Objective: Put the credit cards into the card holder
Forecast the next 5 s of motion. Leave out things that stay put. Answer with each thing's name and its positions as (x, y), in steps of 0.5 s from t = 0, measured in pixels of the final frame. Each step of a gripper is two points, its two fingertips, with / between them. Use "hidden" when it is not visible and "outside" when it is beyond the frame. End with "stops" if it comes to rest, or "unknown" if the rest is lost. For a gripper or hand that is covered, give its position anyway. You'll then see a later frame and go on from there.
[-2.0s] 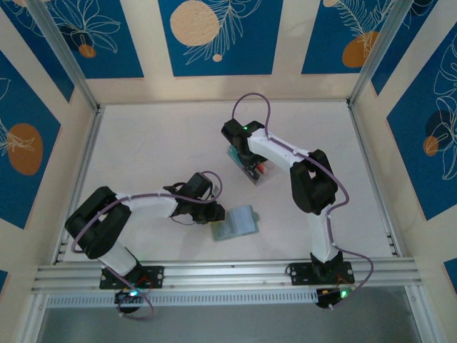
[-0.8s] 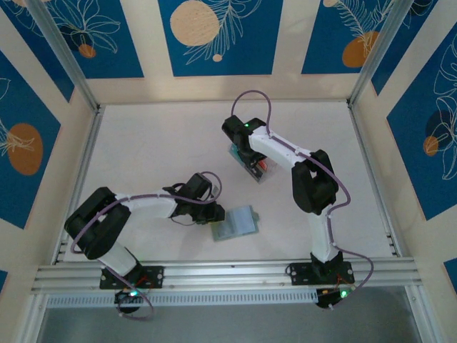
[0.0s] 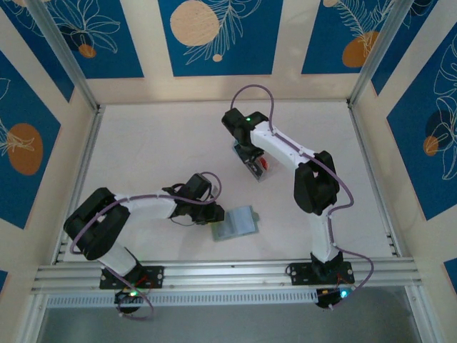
red and white credit card: (258, 159) (259, 159) (256, 170) (248, 188) (241, 206) (235, 220) (235, 220) (232, 216) (230, 214) (228, 216) (226, 219)
robot's right gripper: (257, 154)/(257, 154) (258, 152)/(258, 152) (252, 166)/(252, 166) (243, 208)/(243, 208) (237, 214)/(238, 214) (236, 219)/(238, 219) (237, 220)/(237, 220) (233, 210)/(234, 210) (233, 211)/(233, 211) (231, 214)/(231, 214) (229, 217)/(229, 217)

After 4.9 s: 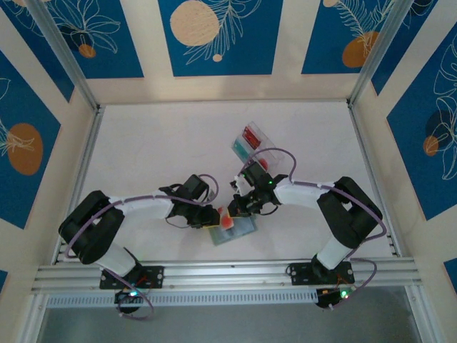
red and white credit card: (226, 218) (226, 224) (226, 228) (224, 229) (222, 229) stops
robot's left gripper: (213, 225)/(218, 224) (213, 225)/(218, 224) (213, 225)/(218, 224) (213, 225)/(218, 224) (213, 225)/(218, 224) (210, 226)/(212, 226) (207, 233)/(208, 233) (208, 233)/(209, 233) (208, 232)/(209, 232) stops
robot's right gripper: (229, 216)/(229, 216) (230, 222)/(231, 222) (231, 227)/(231, 227) (231, 227)/(231, 227) (228, 228)/(228, 228) (226, 229)/(226, 229) (226, 229)/(226, 229) (223, 229)/(223, 229) (223, 228)/(233, 229) (228, 224)/(236, 223) (238, 220)/(245, 218)

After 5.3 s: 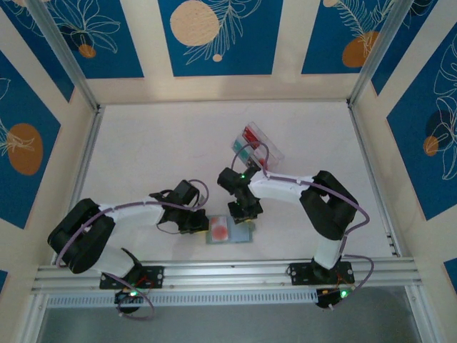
robot's left gripper: (206, 229)/(208, 229) (207, 229)/(208, 229) (207, 229)/(209, 229) (208, 229)/(209, 228) (203, 223)/(205, 222) (198, 221)/(201, 219) (209, 219)/(212, 218) (213, 218)/(216, 217) stops
robot's right gripper: (241, 222)/(246, 220) (242, 223)/(244, 222) (229, 224)/(233, 223) (214, 224)/(223, 223) (205, 218)/(215, 217) (210, 198)/(218, 198) (261, 155)/(273, 155) (261, 157)/(273, 153) (260, 158)/(271, 154) (263, 157)/(272, 153) (266, 156)/(273, 152)

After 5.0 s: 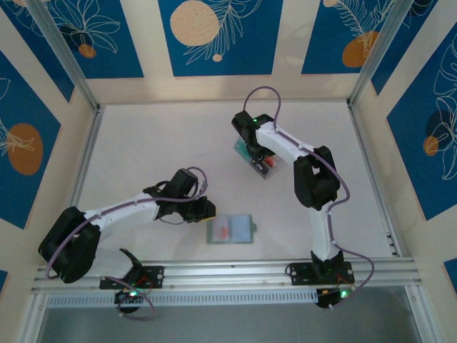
red and white credit card: (267, 159) (269, 157) (268, 156) (265, 155) (264, 153) (260, 165) (246, 200) (238, 210) (234, 215) stops
robot's left gripper: (213, 217)/(216, 216) (213, 217)/(216, 216) (213, 217)/(216, 216) (213, 217)/(216, 216) (212, 218)/(215, 217) (212, 216)/(216, 215) (219, 223)/(222, 223) (215, 230)/(218, 229) stops
robot's right gripper: (267, 156)/(273, 152) (269, 153)/(274, 151) (270, 152)/(270, 151) (264, 152)/(264, 151) (264, 146)/(264, 146) (258, 157)/(258, 157) (251, 198)/(251, 198) (242, 208)/(242, 208) (240, 213)/(240, 213) (237, 213)/(237, 213) (235, 214)/(235, 214)

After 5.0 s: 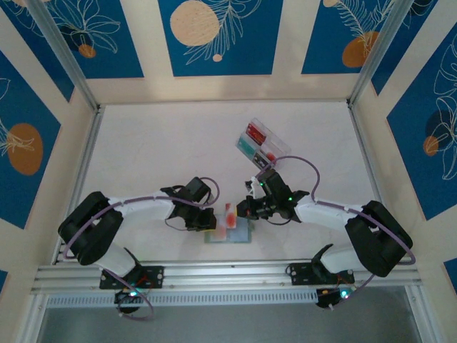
red and white credit card: (231, 216) (231, 213) (232, 212) (231, 212) (229, 214) (228, 214) (226, 212) (225, 211) (223, 213) (223, 225) (222, 228)
robot's left gripper: (212, 229)/(214, 229) (210, 229)/(212, 229) (218, 219)/(221, 219) (210, 226)/(212, 226) (207, 225)/(209, 225) stops
robot's right gripper: (235, 214)/(235, 214) (238, 208)/(238, 208) (239, 209)/(239, 209) (237, 210)/(237, 210) (236, 212)/(236, 212) (231, 210)/(231, 210) (231, 209)/(231, 209) (230, 208)/(231, 208) (229, 210)/(229, 210) (231, 223)/(231, 223) (230, 227)/(231, 227)

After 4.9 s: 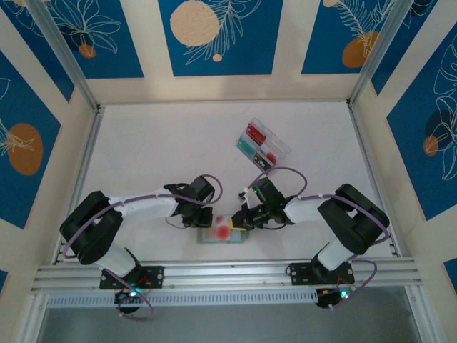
red and white credit card: (223, 228) (221, 228) (216, 228) (214, 228) (213, 226) stops
robot's left gripper: (206, 225)/(208, 226) (206, 226)/(208, 226) (206, 225)/(208, 225) (206, 227)/(209, 227) (199, 229)/(199, 229) (199, 233)/(199, 233) stops
robot's right gripper: (230, 227)/(230, 227) (229, 226)/(229, 226) (224, 226)/(224, 226) (220, 225)/(220, 225) (220, 225)/(221, 225) (215, 224)/(215, 224) (214, 221)/(219, 222) (223, 213)/(226, 213) (230, 220)/(237, 218) (231, 216)/(238, 213) (228, 218)/(234, 216)

